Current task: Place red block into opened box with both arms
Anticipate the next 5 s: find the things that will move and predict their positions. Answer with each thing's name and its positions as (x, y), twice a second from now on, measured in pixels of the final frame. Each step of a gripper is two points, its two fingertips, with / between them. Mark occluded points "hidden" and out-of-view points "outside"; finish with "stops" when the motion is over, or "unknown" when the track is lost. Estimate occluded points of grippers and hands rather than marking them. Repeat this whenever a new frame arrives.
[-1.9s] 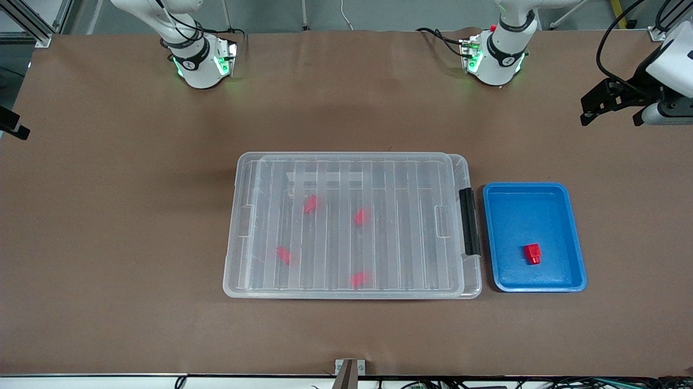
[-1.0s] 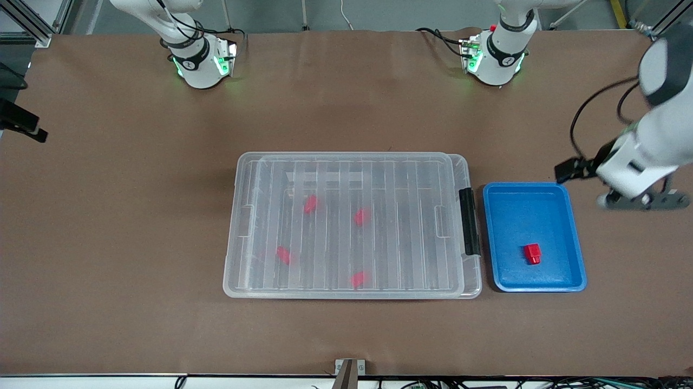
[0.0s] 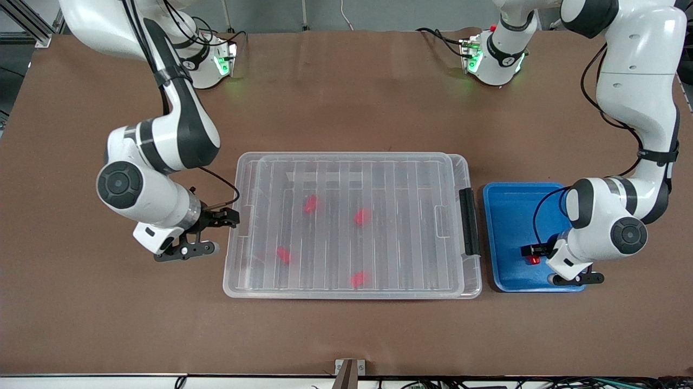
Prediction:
red block: (533, 255) (543, 252) (554, 248) (526, 232) (478, 220) (454, 218) (431, 221) hidden hidden hidden (418, 223)
clear plastic lid: (345, 225) (344, 225) (343, 225) (342, 225) (334, 225) (306, 227) (281, 230) stops
robot's left gripper: (525, 253)/(553, 251) (529, 254)/(541, 253) (553, 254)/(565, 254) (516, 228)/(529, 228) (469, 214)/(482, 214) (449, 213)/(462, 213) (425, 217)/(437, 218) (423, 220)/(434, 220) (415, 221)/(425, 221) (408, 225)/(432, 224) (417, 217)/(451, 215)
robot's right gripper: (199, 230)/(233, 223) (201, 234)/(234, 229) (199, 237)/(232, 233) (206, 241)/(238, 237) (200, 242)/(232, 239) (165, 245)/(197, 241) (142, 246)/(175, 240) (137, 246)/(171, 240) (112, 229)/(149, 231) (37, 178)/(80, 183) (13, 164)/(54, 173)

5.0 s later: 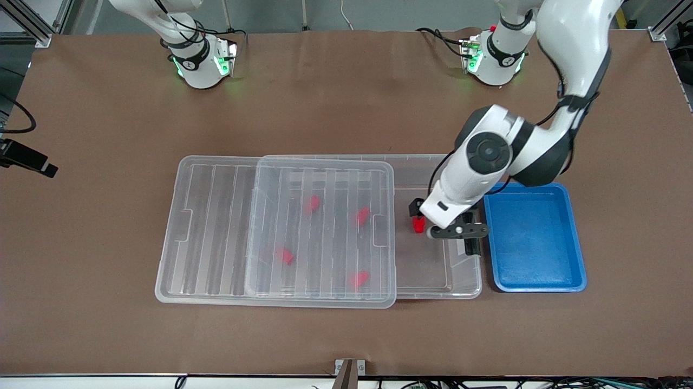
clear plastic lid: (278, 230) (278, 230) (278, 230) (279, 230) (283, 230) (302, 228) (318, 229) (332, 230) (340, 230) stops
robot's left gripper: (419, 216)/(453, 215) (479, 200)/(520, 193) (542, 169)/(592, 165) (599, 125)/(650, 125) (585, 106)/(634, 107) (582, 108)/(630, 109) (581, 109)/(629, 110) (582, 109)/(630, 110) (585, 110)/(633, 111) (586, 109)/(635, 110) (593, 108)/(642, 110)
robot's right gripper: (13, 164)/(54, 173) (6, 166)/(50, 172) (90, 226)/(121, 224) (155, 246)/(156, 246) (169, 244)/(170, 244) (191, 241)/(191, 241) (211, 238)/(211, 238) (224, 238)/(224, 238) (230, 237)/(231, 237) (142, 233)/(166, 235) (18, 171)/(60, 181)

